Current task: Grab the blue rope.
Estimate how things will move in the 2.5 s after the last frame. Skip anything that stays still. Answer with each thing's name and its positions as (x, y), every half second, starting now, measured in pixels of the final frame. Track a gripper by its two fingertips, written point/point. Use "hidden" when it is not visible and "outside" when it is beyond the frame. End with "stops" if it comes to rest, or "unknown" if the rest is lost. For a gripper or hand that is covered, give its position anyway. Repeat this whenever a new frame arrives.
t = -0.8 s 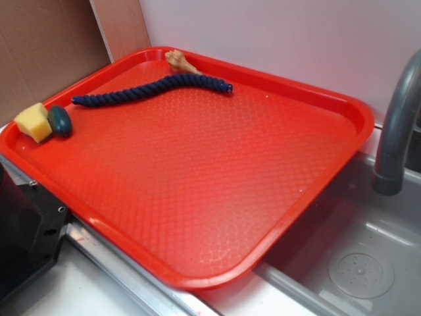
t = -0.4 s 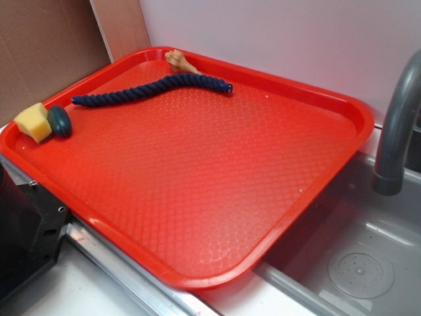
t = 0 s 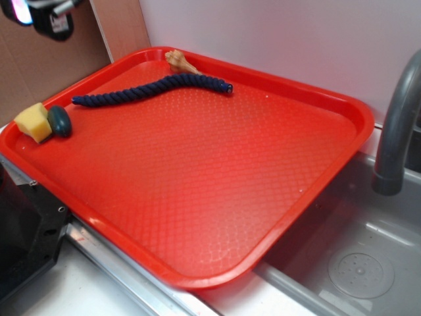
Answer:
blue rope: (153, 89) (153, 89) (153, 90) (156, 94) (145, 86) (133, 76)
robot's right gripper: (56, 38)/(82, 52) (129, 68)/(138, 84) (165, 88)/(175, 104) (167, 102)/(173, 113) (157, 107)/(162, 116) (121, 51)/(133, 60)

